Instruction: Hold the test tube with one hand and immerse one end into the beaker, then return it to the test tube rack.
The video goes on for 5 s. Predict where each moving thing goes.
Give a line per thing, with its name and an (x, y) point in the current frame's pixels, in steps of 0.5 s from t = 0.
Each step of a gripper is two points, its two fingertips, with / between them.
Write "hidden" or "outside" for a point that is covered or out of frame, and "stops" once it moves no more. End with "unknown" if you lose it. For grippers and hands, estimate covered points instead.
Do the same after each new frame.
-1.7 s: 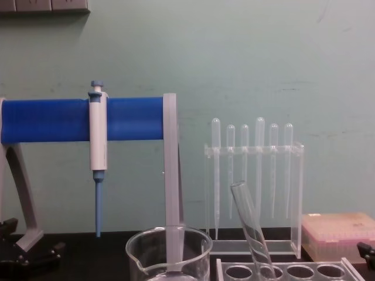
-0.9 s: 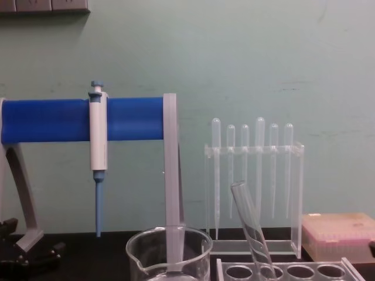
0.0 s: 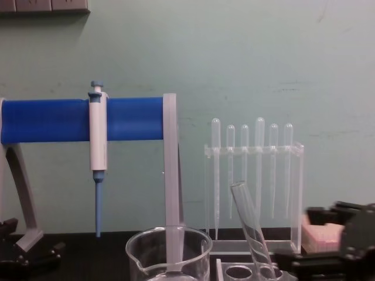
glass test tube: (260, 253) (260, 253) (260, 253) (263, 246) (276, 206) (281, 190) stops
robot's right gripper: (282, 261)/(311, 217) (235, 241)/(267, 203) (231, 240)/(250, 218) (242, 220)/(250, 213) (265, 154)/(275, 150) stops

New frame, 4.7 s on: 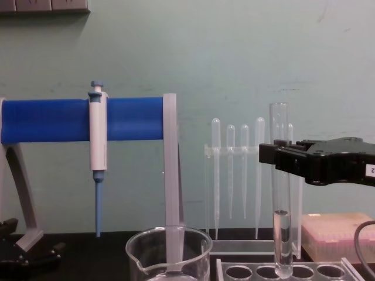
glass test tube: (281, 190) (281, 190) (281, 190) (281, 190) (259, 178) (202, 147) (179, 194) (173, 232) (171, 243) stops
robot's right gripper: (266, 154)/(275, 150) (266, 154)/(275, 150) (266, 154)/(275, 150) (266, 154)/(275, 150) (262, 147)/(272, 143) (191, 100)/(201, 97) (162, 155)/(173, 151) (159, 204)/(169, 199) (156, 213)/(167, 208) stops

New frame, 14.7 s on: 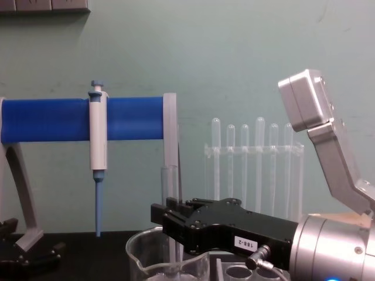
glass test tube: (172, 242) (172, 242) (172, 242) (172, 237) (194, 177) (227, 121) (265, 178) (270, 211) (266, 238) (261, 253) (259, 255)
robot's right gripper: (157, 213)/(167, 207) (157, 213)/(167, 207) (157, 213)/(167, 207) (157, 213)/(167, 207) (164, 117)/(175, 114) (231, 86)/(241, 83) (258, 149)/(268, 144) (252, 175)/(261, 170) (247, 208)/(256, 202) (240, 230)/(249, 222) (252, 248)/(279, 222)

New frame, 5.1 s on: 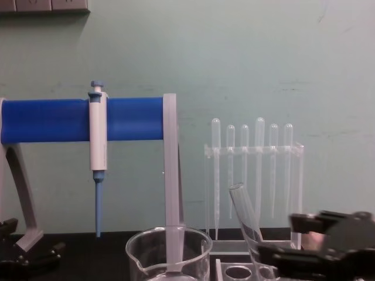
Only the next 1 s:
robot's right gripper: (267, 255)/(297, 226) (366, 239)/outside outside

